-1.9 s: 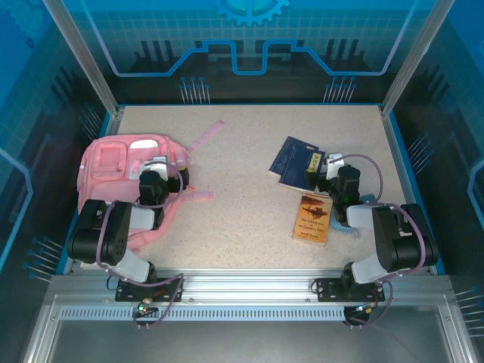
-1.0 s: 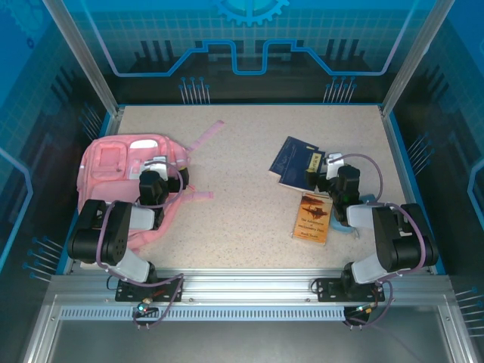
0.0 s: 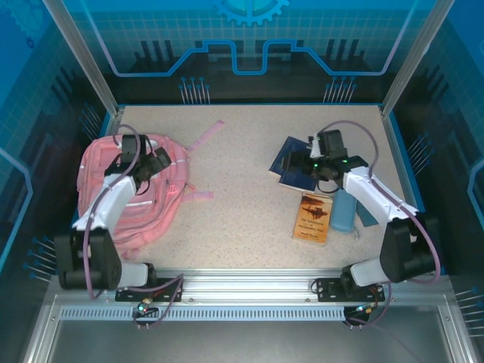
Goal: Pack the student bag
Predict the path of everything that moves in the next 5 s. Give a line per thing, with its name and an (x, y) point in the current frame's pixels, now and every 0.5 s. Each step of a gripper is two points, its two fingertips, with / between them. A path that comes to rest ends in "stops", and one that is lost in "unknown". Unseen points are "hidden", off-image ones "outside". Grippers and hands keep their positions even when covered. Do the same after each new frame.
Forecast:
pink backpack: (133, 189) (161, 183) (200, 175) (217, 174) (217, 174) (217, 174) (216, 170) stops
robot's left gripper: (138, 172)/(161, 158) (152, 169)/(173, 158) (216, 159)/(233, 149) (210, 162)/(230, 162) (223, 182)/(236, 186) (229, 181)/(234, 182) (225, 165)/(226, 165) (222, 157)/(223, 157) (223, 157)/(223, 157) (224, 155)/(224, 155) (227, 154)/(227, 154)
robot's right gripper: (286, 164)/(309, 169) (259, 175)/(282, 179) (273, 173)/(296, 180) (277, 177)/(300, 182) (276, 178)/(299, 184) (277, 181)/(299, 186) (272, 184)/(284, 182) (259, 176)/(266, 174) (261, 175)/(262, 175) (260, 184)/(261, 183) (258, 200)/(264, 195)

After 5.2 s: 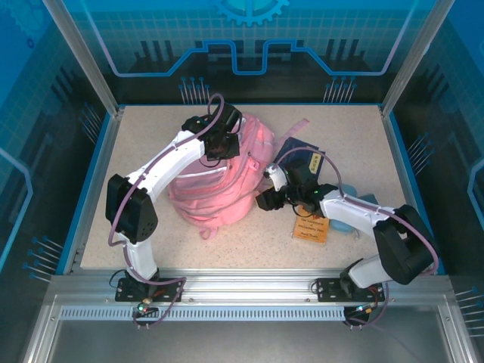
pink backpack: (220, 169) (220, 169) (214, 169) (201, 175) (194, 181) (195, 181) (196, 181) (196, 180) (200, 175) (204, 166) (205, 164)
robot's left gripper: (228, 153)/(228, 153) (228, 153)/(228, 153) (227, 152)/(228, 152) (203, 158)/(206, 157) (206, 168)/(223, 171) (210, 186)/(222, 193) (212, 192)/(225, 200) (213, 194)/(222, 200) (221, 184)/(221, 184) (229, 167)/(230, 167) (230, 162)/(231, 162)
robot's right gripper: (257, 199)/(265, 193) (253, 190)/(256, 188) (245, 208)/(245, 207) (250, 180)/(251, 180) (254, 176)/(254, 176) (256, 172)/(257, 172) (256, 172)/(257, 172) (257, 173)/(257, 173) (262, 178)/(263, 178) (250, 205)/(250, 205) (235, 211)/(237, 210)

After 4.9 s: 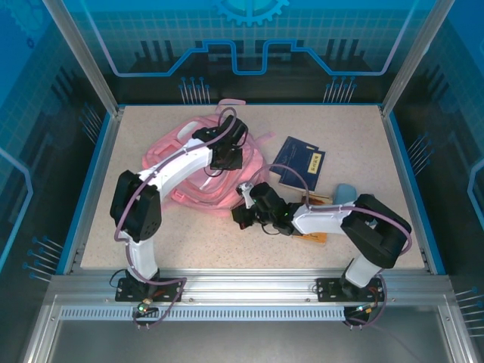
pink backpack: (205, 164) (207, 164) (207, 165) (206, 165) (204, 164) (202, 163) (200, 163) (200, 163) (205, 163) (204, 165) (188, 175)
robot's left gripper: (230, 164)/(230, 164) (231, 160)/(232, 160) (233, 160)/(233, 160) (218, 166)/(231, 165) (214, 214)/(225, 212) (221, 204)/(229, 202) (221, 202)/(228, 200) (220, 202)/(221, 202) (195, 210)/(195, 210) (169, 204)/(176, 200) (151, 196)/(167, 185)
robot's right gripper: (232, 213)/(233, 213) (255, 182)/(266, 183) (246, 177)/(257, 180) (244, 179)/(245, 179) (235, 170)/(235, 170) (231, 167)/(231, 167) (228, 166)/(228, 166) (233, 168)/(233, 168) (246, 166)/(247, 166) (238, 172)/(238, 172) (200, 208)/(210, 209)

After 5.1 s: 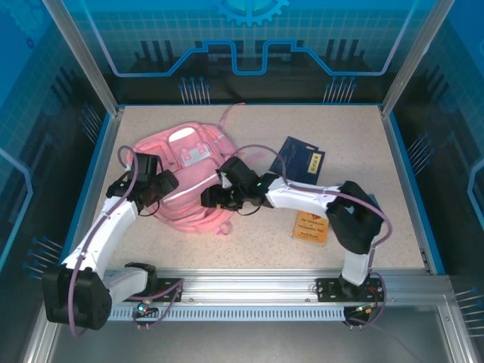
navy book with yellow label: (302, 169) (292, 174) (282, 180) (274, 184) (272, 185) (268, 187) (258, 190) (258, 189) (260, 181) (262, 173) (258, 165)
robot's left gripper: (155, 193)/(171, 182) (172, 186)/(194, 177) (188, 188)/(211, 180) (215, 188)/(239, 182) (250, 200)/(266, 196) (250, 205)/(260, 203) (243, 205)/(253, 203) (243, 205)/(250, 204) (243, 206)/(248, 205) (233, 184)/(253, 180) (230, 181)/(246, 169)
robot's right gripper: (203, 203)/(216, 205) (273, 166)/(292, 170) (272, 172)/(291, 174) (256, 187)/(273, 189) (282, 180)/(298, 183) (280, 190)/(289, 191) (269, 194)/(280, 195) (267, 192)/(277, 192) (272, 190)/(272, 190) (277, 180)/(277, 180) (271, 162)/(272, 163)

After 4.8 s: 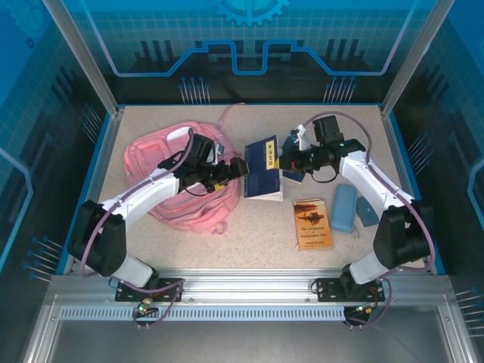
pink backpack: (183, 176) (183, 176) (183, 176) (183, 176) (183, 176) (183, 176) (183, 176) (183, 176) (178, 171) (199, 175) (208, 174)
navy book with yellow label: (263, 168) (251, 162) (242, 147) (236, 137) (230, 128) (252, 143) (267, 160) (270, 165) (273, 166) (271, 167) (238, 172)
robot's left gripper: (227, 183)/(247, 173) (239, 172)/(247, 162) (234, 149)/(235, 147) (224, 133)/(224, 132) (223, 132)/(224, 130) (204, 166)/(218, 151) (186, 185)/(205, 187) (191, 193)/(207, 199) (194, 187)/(198, 189) (198, 151)/(199, 152) (205, 149)/(206, 150)
robot's right gripper: (277, 166)/(277, 166) (267, 160)/(267, 160) (276, 156)/(285, 169) (257, 141)/(259, 160) (244, 135)/(244, 143) (261, 150)/(262, 152) (280, 166)/(282, 167) (280, 168)/(282, 169) (283, 169)/(285, 170) (283, 171)/(284, 172) (245, 176)/(247, 177)

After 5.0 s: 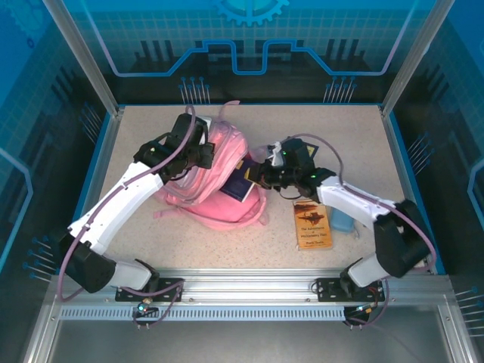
pink backpack: (208, 174) (212, 173) (213, 172) (206, 177) (193, 184) (187, 187) stops
navy book with yellow label: (293, 160) (293, 160) (293, 160) (293, 160) (293, 160) (289, 166) (282, 178) (274, 189) (272, 192) stops
robot's left gripper: (205, 150)/(206, 150) (210, 145)/(211, 145) (209, 144)/(210, 144) (203, 150)/(204, 150) (180, 186)/(204, 185) (184, 183)/(210, 178) (195, 183)/(219, 176) (228, 182)/(250, 177) (255, 200)/(269, 197) (257, 209)/(266, 207) (257, 207)/(264, 206)
robot's right gripper: (246, 176)/(248, 177) (221, 162)/(222, 163) (214, 158)/(222, 168) (251, 176)/(262, 184) (283, 164)/(299, 171) (270, 159)/(284, 164) (260, 185)/(275, 188) (274, 181)/(289, 183) (283, 185)/(297, 186) (281, 190)/(292, 190) (286, 188)/(289, 188)

